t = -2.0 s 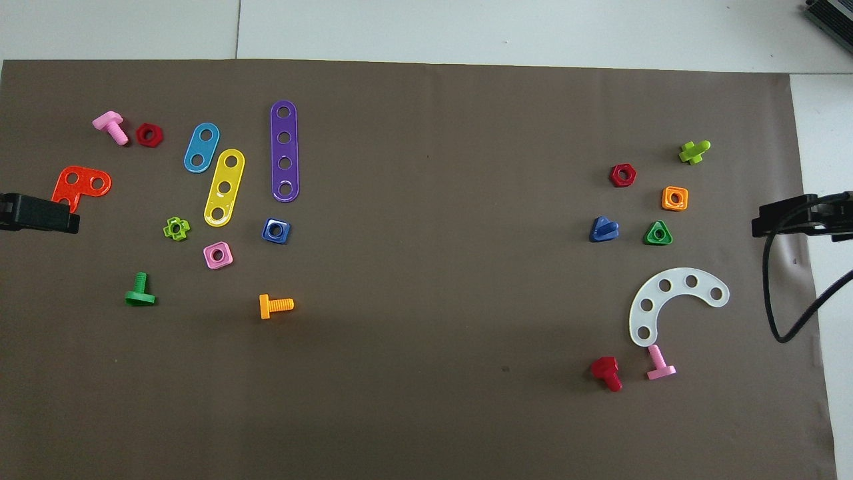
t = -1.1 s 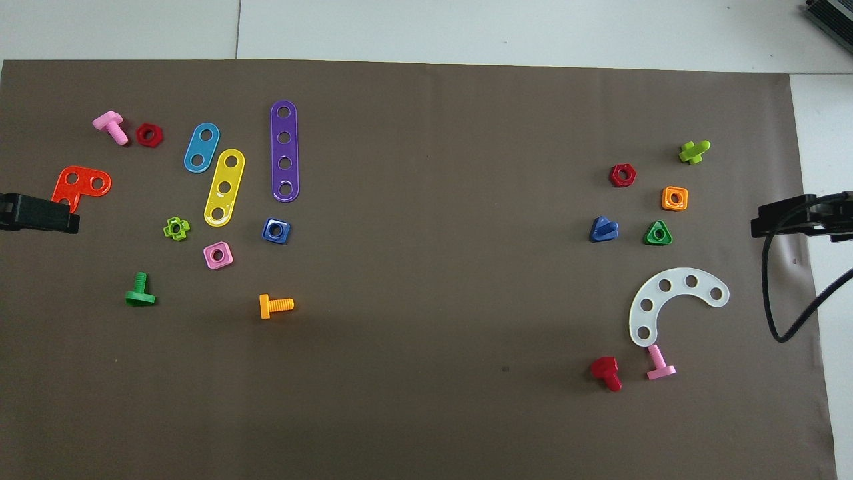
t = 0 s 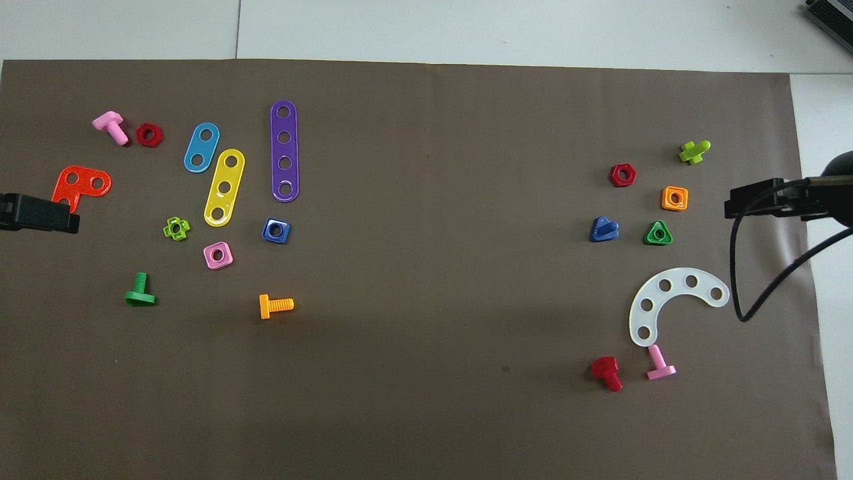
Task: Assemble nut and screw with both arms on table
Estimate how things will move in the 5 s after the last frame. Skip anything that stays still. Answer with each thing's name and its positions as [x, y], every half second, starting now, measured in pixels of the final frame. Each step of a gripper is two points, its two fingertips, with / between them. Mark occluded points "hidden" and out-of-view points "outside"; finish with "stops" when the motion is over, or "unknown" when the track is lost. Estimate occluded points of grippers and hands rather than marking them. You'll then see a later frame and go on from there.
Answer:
blue triangular-head screw: [604, 231] [604, 231] [604, 231] [604, 231] [604, 231] [604, 231] [604, 231] [604, 231] [604, 230] [601, 223] [572, 208]
robot's right gripper: [804, 212]/[732, 210] [749, 197]/[684, 197] [686, 199]/[632, 201] [644, 206]/[596, 209] [637, 217]/[592, 221] [629, 221]/[593, 225] [621, 225]/[595, 228] [616, 226]/[599, 228] [612, 226]/[603, 227] [614, 215]/[605, 216] [580, 204]/[570, 203]

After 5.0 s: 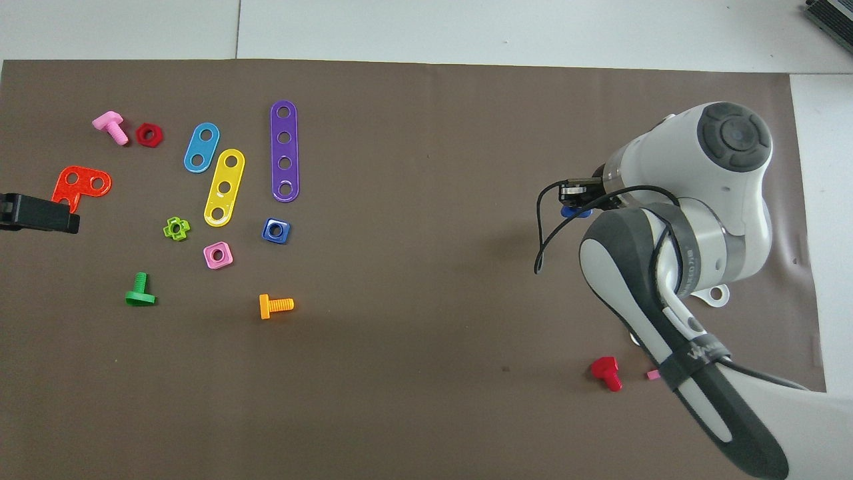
blue triangular-head screw: [577, 207] [514, 224] hidden hidden hidden hidden hidden [422, 247] stops
robot's left gripper: [66, 222]/outside [66, 222]/outside [66, 222]/outside [66, 223]/outside [66, 223]/outside [67, 223]/outside [67, 223]/outside [67, 221]/outside [71, 215]/outside [110, 207]/[38, 204] [171, 198]/[107, 196]
robot's right gripper: [586, 203]/[576, 203] [508, 225]/[497, 224] [464, 236]/[454, 234] [441, 244]/[431, 242] [430, 240]/[420, 238] [431, 245]/[422, 243] [442, 247]/[413, 241] [458, 229]/[411, 218] [540, 177]/[486, 165] [664, 155]/[604, 144] [778, 184]/[712, 173]

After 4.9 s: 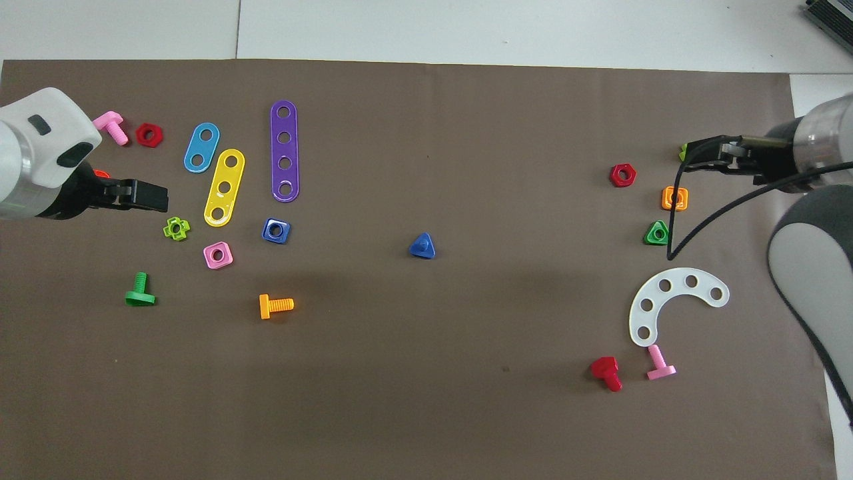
blue square nut: [276, 231] [276, 231] [276, 231] [276, 231] [276, 231] [276, 231] [276, 231] [276, 230] [281, 224] [317, 208] [369, 214]
robot's left gripper: [157, 201]/[92, 198] [228, 186]/[171, 187] [258, 198]/[208, 197] [291, 209]/[246, 207] [296, 217]/[252, 213] [296, 224]/[254, 217] [295, 228]/[256, 220] [286, 226]/[264, 222] [285, 213]/[261, 210] [329, 199]/[304, 199] [396, 207]/[371, 210]
robot's right gripper: [755, 175]/[690, 164] [837, 213]/[768, 204] [833, 216]/[764, 207] [834, 225]/[764, 217] [847, 225]/[774, 218] stops

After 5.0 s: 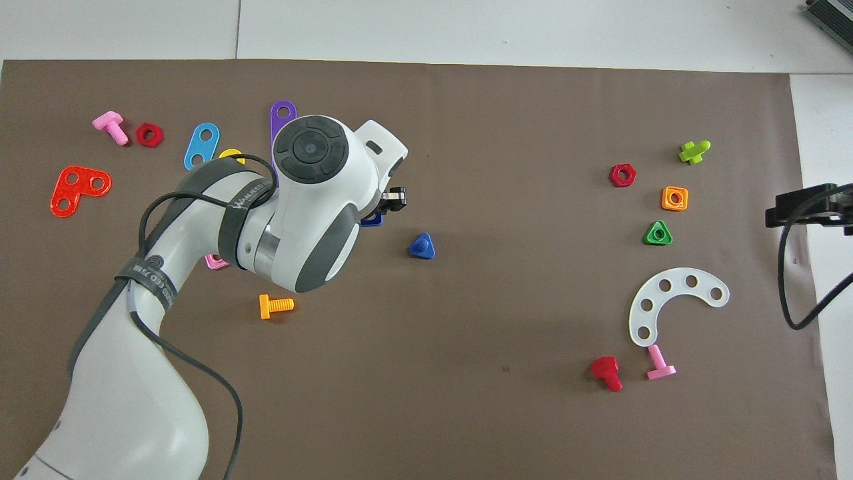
blue square nut: [372, 215] hidden hidden hidden hidden hidden hidden [422, 245] stops
robot's left gripper: [399, 207]/[374, 210] [422, 217]/[398, 219] [432, 220]/[408, 222] [433, 232]/[409, 234] [434, 235]/[411, 237] [442, 234]/[402, 236] [444, 233]/[400, 236] [431, 222]/[383, 225] [346, 218]/[290, 220] [271, 203]/[211, 208] [155, 200]/[86, 206]

